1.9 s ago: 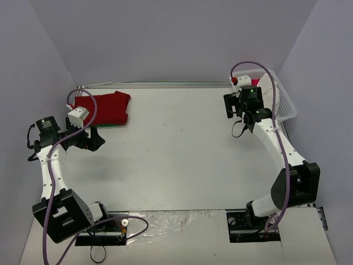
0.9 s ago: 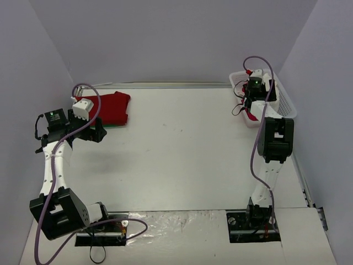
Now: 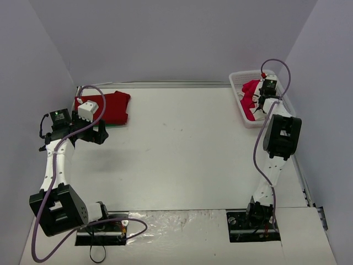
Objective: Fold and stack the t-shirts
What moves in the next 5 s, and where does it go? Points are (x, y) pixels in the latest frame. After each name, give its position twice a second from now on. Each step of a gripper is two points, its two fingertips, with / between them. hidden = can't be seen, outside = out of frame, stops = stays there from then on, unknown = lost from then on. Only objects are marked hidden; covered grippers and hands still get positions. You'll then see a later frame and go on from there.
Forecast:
white t-shirt: (266, 100) (260, 105) (256, 98) (239, 92) (202, 124) (197, 150) stops
white plastic basket: (263, 99) (257, 104) (255, 108) (254, 111) (255, 111) (255, 110) (260, 110) (265, 109) stops
crumpled pink-red t-shirt: (253, 100) (247, 105) (245, 109) (243, 111) (247, 110) (250, 110) (256, 109) (260, 109) stops
robot's left gripper: (91, 130)/(107, 135) (92, 130)/(108, 136) (92, 130)/(109, 136) (92, 130)/(109, 135) (92, 130)/(109, 135) (93, 130)/(109, 136) (94, 131)/(110, 137) (95, 132)/(111, 138) (96, 133)/(111, 139) (96, 134)/(111, 140) (97, 136)/(112, 142)
robot's right gripper: (268, 104)/(268, 104) (266, 103)/(266, 103) (263, 96)/(263, 96) (244, 67)/(244, 67) (196, 112)/(211, 97) (209, 126)/(223, 117) (214, 127)/(229, 118) (218, 129)/(232, 121) (189, 128)/(200, 117) (178, 133)/(187, 122) (176, 132)/(178, 129)

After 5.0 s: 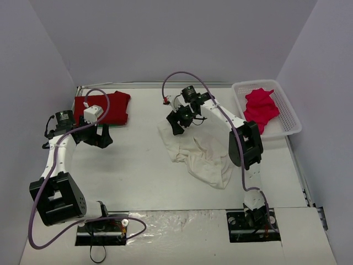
white t-shirt: (197, 152) (197, 152) (197, 152) (197, 151) (200, 146) (208, 158) (212, 164) (213, 164) (214, 165) (211, 158) (201, 144)
robot's left gripper: (97, 136)/(112, 142) (97, 137)/(112, 142) (98, 138)/(113, 143) (99, 138)/(113, 144) (112, 129)/(124, 139) (145, 123)/(156, 128) (180, 140)/(187, 142) (185, 161)/(186, 162) (181, 168)/(181, 168) (164, 137)/(164, 137) (157, 108)/(157, 108)
robot's right gripper: (174, 133)/(179, 127) (176, 133)/(179, 129) (176, 129)/(177, 128) (177, 127)/(177, 127) (184, 114)/(184, 114) (206, 138)/(206, 138) (215, 142)/(215, 142) (217, 139)/(217, 139) (219, 143)/(219, 143) (220, 132)/(220, 132) (215, 104)/(216, 103)

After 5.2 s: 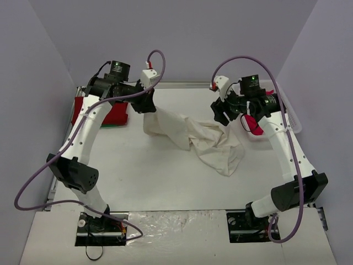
white t-shirt: (196, 137) (196, 145) (194, 145) (188, 140) (178, 130) (171, 129) (168, 125) (170, 107) (181, 146) (185, 155) (185, 155)
robot's left gripper: (156, 110)/(156, 110) (153, 133)/(153, 133) (147, 134)/(147, 134) (142, 134)/(142, 134) (119, 107)/(119, 107) (98, 99)/(98, 99) (101, 103)/(101, 103) (95, 80)/(95, 80) (100, 141)/(110, 155) (111, 128)/(120, 138) (117, 122)/(125, 126)
robot's right gripper: (215, 118)/(222, 109) (218, 150)/(225, 142) (224, 162)/(230, 155) (226, 162)/(226, 162) (236, 109)/(236, 109) (240, 105)/(240, 105) (241, 104)/(241, 104) (242, 76)/(242, 76) (241, 125)/(251, 116) (233, 122)/(241, 115) (220, 115)/(228, 109)

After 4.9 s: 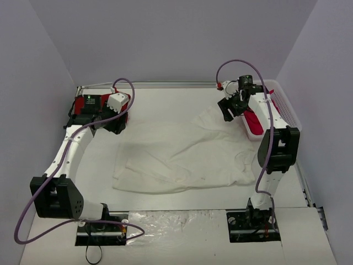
white t-shirt: (185, 155) (185, 155) (185, 155) (185, 154) (185, 154) (185, 154) (185, 147) (182, 138) (182, 133) stops
robot's left gripper: (116, 122)/(124, 127) (116, 123)/(124, 127) (118, 125)/(126, 129) (120, 125)/(128, 128) (130, 119)/(135, 121) (139, 127)/(139, 127) (139, 124)/(139, 124) (140, 111)/(140, 111) (136, 108)/(138, 109) (123, 108)/(128, 111) (122, 140)/(126, 144)
robot's right gripper: (225, 120)/(233, 114) (217, 119)/(224, 114) (219, 122)/(223, 119) (220, 121)/(220, 121) (220, 121)/(220, 121) (220, 121)/(220, 121) (220, 115)/(220, 114) (218, 106)/(219, 105) (213, 101)/(216, 99) (211, 101)/(220, 94) (223, 143)/(232, 135)

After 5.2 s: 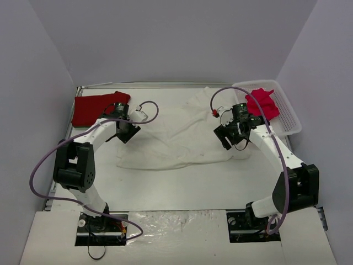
robot's left gripper: (122, 135)/(127, 140) (129, 142)/(133, 147) (132, 149)/(132, 150) (129, 147)/(129, 147) (117, 135)/(118, 135) (107, 131)/(107, 131) (106, 132)/(106, 132) (107, 135)/(107, 135) stops
robot's right gripper: (225, 146)/(234, 138) (225, 148)/(235, 142) (224, 151)/(233, 145) (224, 152)/(234, 146) (228, 150)/(238, 143) (230, 158)/(238, 149) (226, 170)/(229, 164) (226, 166)/(226, 166) (223, 125)/(223, 125) (220, 128)/(222, 126) (223, 136)/(227, 131)

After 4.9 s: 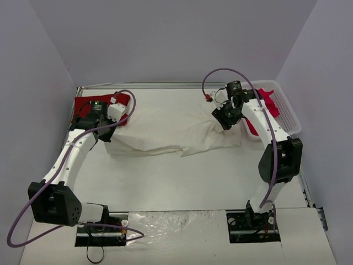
robot's left gripper: (107, 136)/(107, 136) (107, 137)/(107, 137) (106, 139)/(107, 139) (107, 139)/(107, 139) (107, 139)/(107, 139) (107, 139)/(107, 139) (108, 139)/(108, 139) (109, 141)/(109, 141) (111, 142)/(111, 142) (112, 142)/(112, 142) (112, 144)/(112, 144)
robot's right gripper: (224, 128)/(228, 123) (218, 156)/(221, 152) (214, 149)/(216, 145) (214, 147)/(214, 147) (219, 143)/(219, 143) (220, 123)/(220, 123) (210, 119)/(210, 118) (213, 108)/(219, 102) (209, 136)/(209, 136) (206, 150)/(206, 150) (213, 132)/(213, 132)

